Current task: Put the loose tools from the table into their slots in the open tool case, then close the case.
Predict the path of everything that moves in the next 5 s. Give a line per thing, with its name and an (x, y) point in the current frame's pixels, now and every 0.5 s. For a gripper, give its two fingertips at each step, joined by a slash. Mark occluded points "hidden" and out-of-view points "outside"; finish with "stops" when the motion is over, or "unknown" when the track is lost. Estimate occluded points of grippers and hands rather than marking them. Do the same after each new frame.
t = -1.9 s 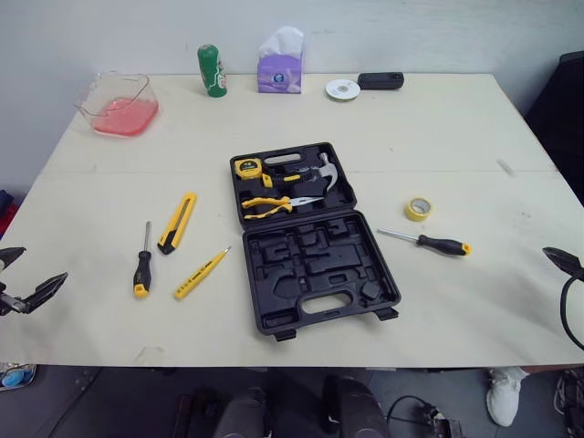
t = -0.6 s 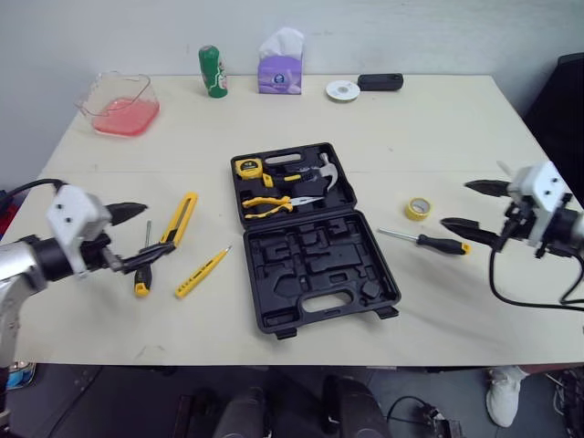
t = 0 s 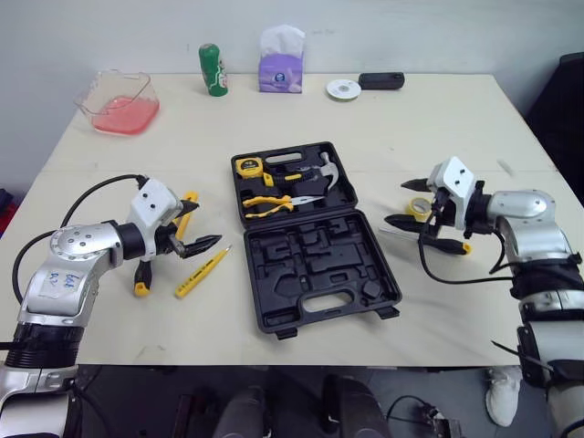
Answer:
black plastic tool case: (310, 242) (310, 242) (311, 241) (313, 247) (314, 253) (313, 259) (312, 265) stops
left gripper: (199, 204)/(222, 236) (232, 229)/(233, 233) (245, 230)/(245, 235) (247, 232)/(246, 237) (245, 233)/(244, 239) (235, 233)/(236, 237) (226, 233)/(227, 236) (132, 249)/(137, 260) (38, 265)/(47, 283) (13, 262)/(43, 279) (57, 247)/(104, 255)
right gripper: (401, 185)/(384, 219) (375, 203)/(373, 208) (357, 208)/(357, 213) (361, 217)/(361, 222) (366, 222)/(366, 228) (374, 224)/(374, 229) (382, 225)/(381, 231) (466, 230)/(455, 242) (550, 234)/(529, 252) (519, 204)/(495, 237) (426, 172)/(409, 223)

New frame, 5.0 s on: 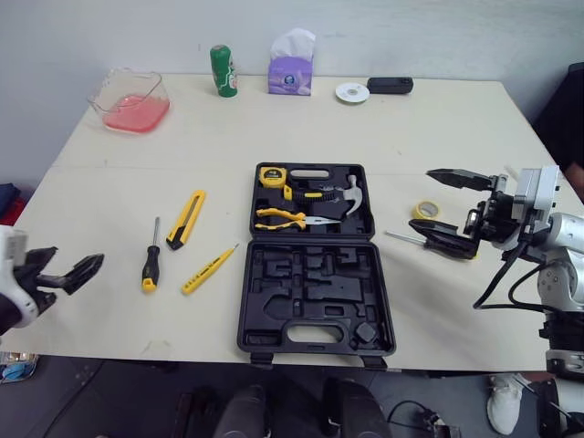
black and yellow flathead screwdriver: (151, 263) (149, 264) (148, 264) (149, 264) (136, 264) (165, 226) (228, 227) (297, 240) (299, 251) (292, 253) (292, 253)
left gripper: (57, 247)/(104, 255) (103, 252)/(147, 261) (134, 258)/(170, 267) (142, 266)/(162, 270) (130, 272)/(147, 274) (158, 228)/(172, 242) (219, 226)/(225, 241) (285, 238)/(283, 251) (286, 249)/(284, 261) stops
right gripper: (426, 172)/(409, 223) (390, 192)/(386, 248) (368, 204)/(372, 264) (368, 206)/(371, 265) (372, 207)/(372, 265) (411, 205)/(401, 259) (432, 218)/(416, 268) (447, 235)/(427, 281) (446, 237)/(428, 285) (443, 238)/(426, 287) (441, 233)/(422, 280)

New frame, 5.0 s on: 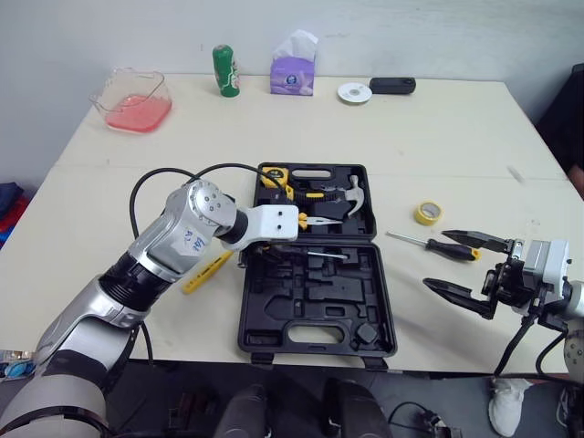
black and yellow flathead screwdriver: (292, 253) (289, 254) (289, 255) (290, 254) (291, 255) (291, 258) (290, 259) (291, 259) (286, 260) (282, 260) (280, 260)
black and yellow Phillips screwdriver: (443, 248) (442, 248) (442, 248) (443, 248) (443, 250) (441, 252) (440, 253) (442, 253) (436, 249) (432, 246) (431, 244)
yellow voltage tester pen: (209, 270) (207, 270) (208, 270) (209, 270) hidden hidden (211, 275) (212, 275) (207, 277) (203, 279) (201, 280)
left gripper: (283, 249)/(281, 263) (297, 209)/(295, 248) (304, 228)/(302, 250) (308, 249)/(307, 254) (308, 251)/(308, 256) (308, 254)/(307, 259) (282, 232)/(285, 252) (130, 222)/(165, 249) (22, 265)/(73, 277) (76, 230)/(118, 253) (184, 237)/(201, 282)
right gripper: (441, 233)/(422, 280) (435, 224)/(415, 273) (429, 231)/(412, 279) (426, 240)/(412, 288) (422, 236)/(408, 286) (419, 232)/(403, 281) (439, 228)/(419, 273) (522, 235)/(486, 267) (575, 263)/(551, 291) (567, 247)/(526, 267) (493, 235)/(473, 266)

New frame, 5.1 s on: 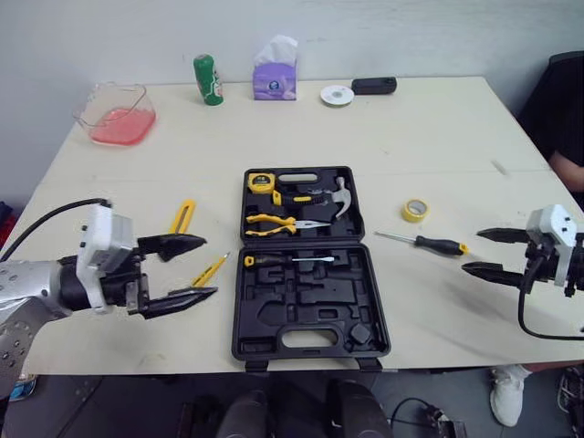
black and yellow Phillips screwdriver: (431, 244) (431, 244) (434, 245) (414, 240) (394, 235) (344, 248) (332, 266) (330, 270) stops
left gripper: (206, 241)/(218, 289) (255, 248)/(260, 305) (256, 257)/(260, 313) (248, 251)/(252, 306) (239, 245)/(245, 298) (237, 257)/(242, 310) (234, 262)/(240, 314) (233, 265)/(240, 317) (232, 265)/(240, 317) (230, 262)/(239, 313) (229, 260)/(238, 311)
right gripper: (476, 233)/(462, 266) (443, 232)/(433, 263) (433, 243)/(427, 259) (412, 237)/(412, 255) (392, 232)/(396, 250) (344, 239)/(346, 259) (331, 257)/(330, 272) (329, 261)/(327, 276) (326, 262)/(325, 276) (321, 265)/(321, 274) (316, 267)/(317, 273)

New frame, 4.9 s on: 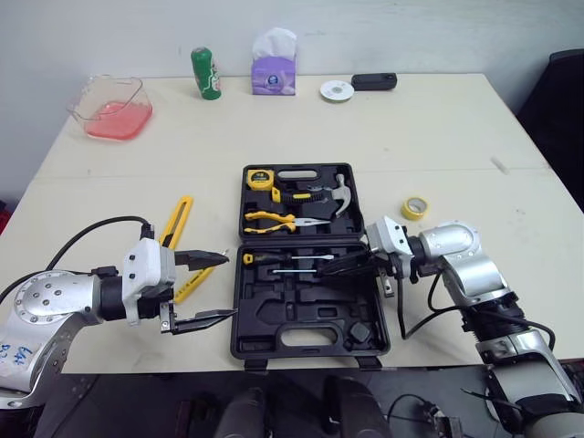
left gripper: (229, 259)/(238, 310) (228, 264)/(237, 314) (226, 267)/(235, 318) (172, 257)/(193, 298) (140, 251)/(167, 287) outside (15, 266)/(68, 279) (103, 263)/(140, 287) (165, 267)/(192, 293) (187, 273)/(204, 289) (184, 277)/(192, 286)
right gripper: (317, 267)/(318, 273) (313, 267)/(314, 272) (310, 267)/(311, 274) (343, 242)/(341, 265) (413, 230)/(400, 260) (540, 236)/(503, 261) (523, 219)/(488, 246) (437, 213)/(419, 258) (378, 213)/(370, 269) (365, 209)/(357, 266) (371, 209)/(362, 263)

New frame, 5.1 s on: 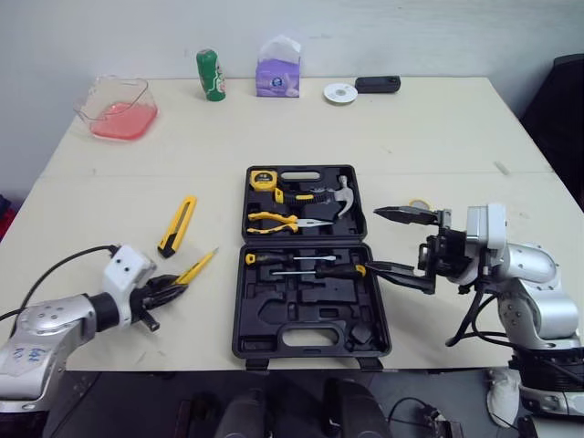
yellow voltage tester pen: (189, 276) (220, 255) (280, 280) (280, 285) (289, 282) stops
left gripper: (180, 277)/(188, 287) (206, 255)/(213, 267) (264, 276)/(267, 288) (267, 281)/(269, 293) (277, 278)/(279, 290) (281, 264)/(280, 289) (284, 266)/(284, 283) (288, 270)/(288, 276) (289, 268)/(287, 274) stops
right gripper: (373, 211)/(364, 265) (396, 231)/(388, 285) (405, 236)/(396, 289) (406, 244)/(396, 296) (406, 245)/(396, 297) (406, 244)/(395, 296) (407, 241)/(395, 292) (408, 237)/(394, 288) (411, 234)/(397, 284) (414, 230)/(400, 280) (416, 228)/(401, 277)

